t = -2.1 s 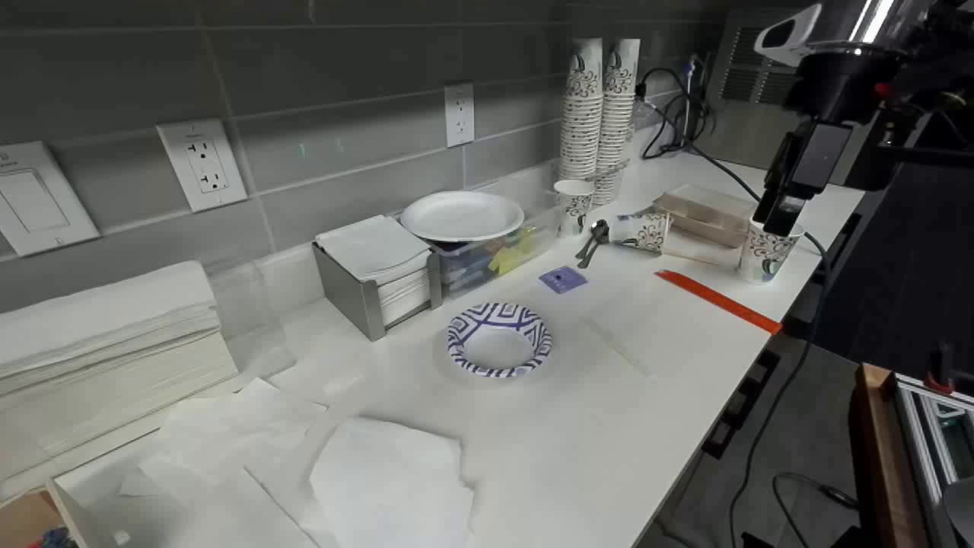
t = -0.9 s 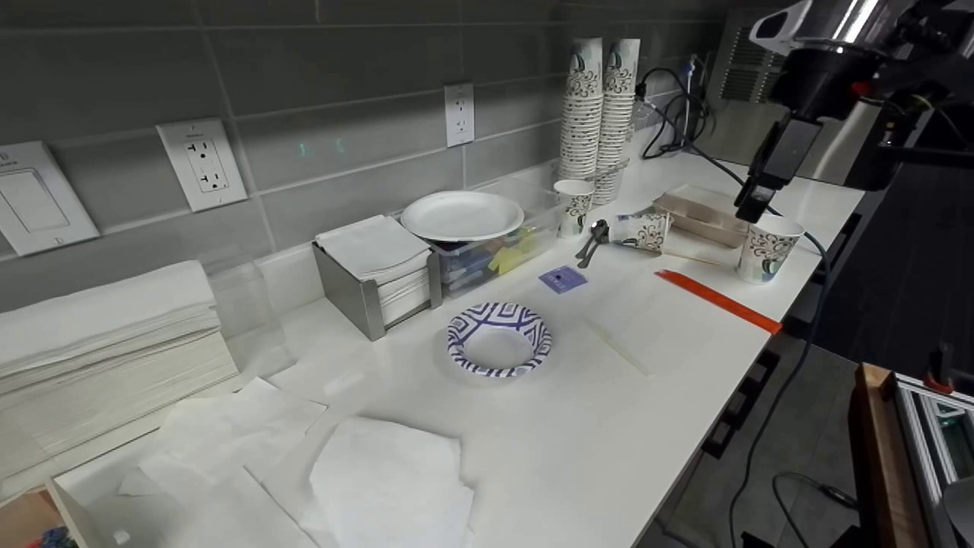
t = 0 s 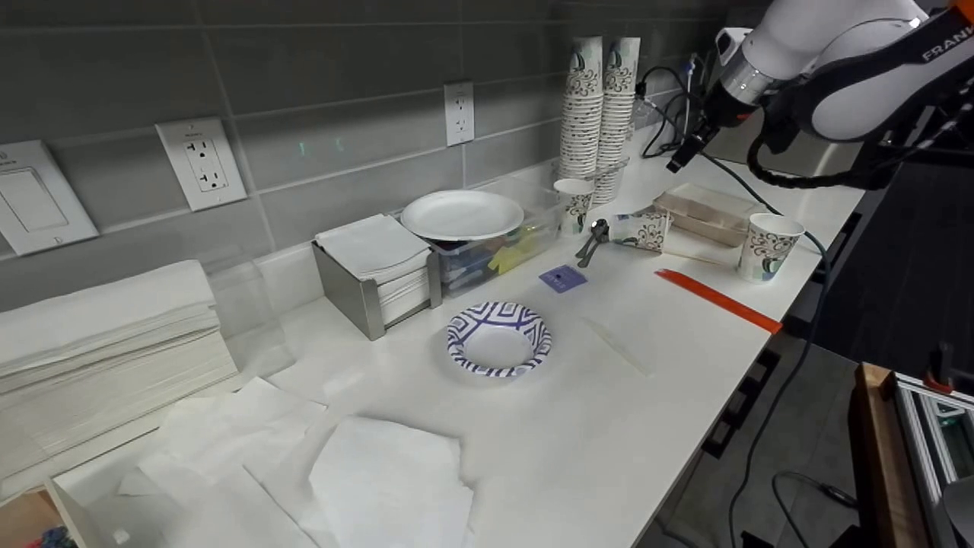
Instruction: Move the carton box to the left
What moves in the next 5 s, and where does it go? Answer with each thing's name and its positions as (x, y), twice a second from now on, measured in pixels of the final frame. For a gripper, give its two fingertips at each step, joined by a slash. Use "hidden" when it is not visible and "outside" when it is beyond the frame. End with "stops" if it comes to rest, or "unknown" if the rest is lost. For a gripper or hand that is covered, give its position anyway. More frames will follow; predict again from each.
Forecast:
gripper: (694, 143)/(671, 171) (733, 137)/(706, 171) (724, 180)/(699, 214) (719, 188)/(693, 220) (714, 196)/(692, 223) (698, 213)/(691, 222) (692, 218)/(687, 224) (693, 210)/(685, 221) (696, 210)/(689, 220) (700, 214)/(693, 223) (694, 224)/(693, 224)

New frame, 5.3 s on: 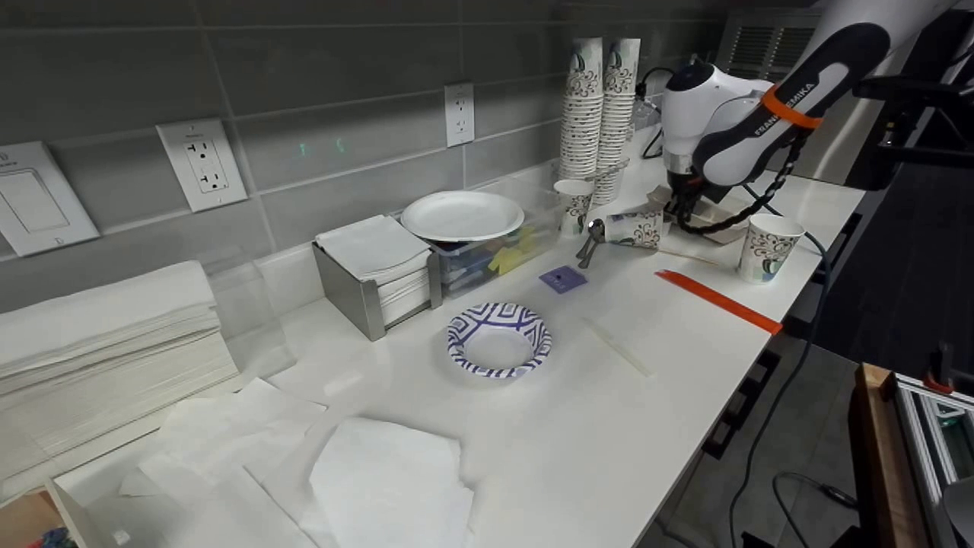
beige clamshell carton box: (702, 218) (714, 185) (728, 164) (730, 167) (705, 185) (686, 197) (664, 204) (627, 226) (616, 248) (619, 269) (622, 289)
gripper: (687, 217)/(686, 218) (691, 188)/(690, 189) (710, 172)/(709, 173) (728, 179)/(727, 180) (728, 214)/(727, 216) (689, 214)/(689, 216) (685, 218)/(685, 220) (658, 238)/(659, 239) (653, 271)/(655, 272) (663, 300)/(664, 301) (667, 307)/(668, 308)

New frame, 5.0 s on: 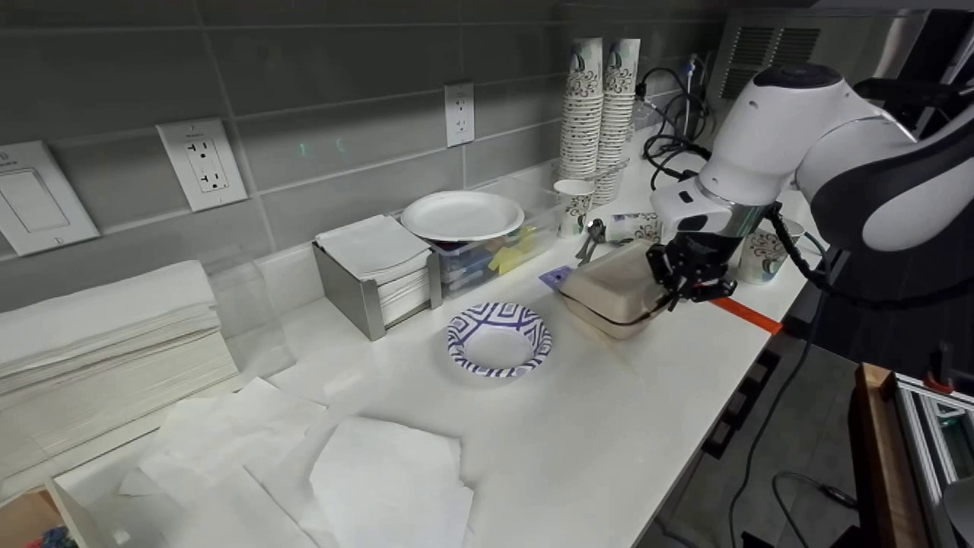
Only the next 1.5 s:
beige clamshell carton box: (622, 289) (637, 295) (651, 301) (665, 306)
gripper: (667, 307)/(668, 308) (709, 294)/(722, 298) (733, 279)/(791, 290) (729, 222)/(803, 252)

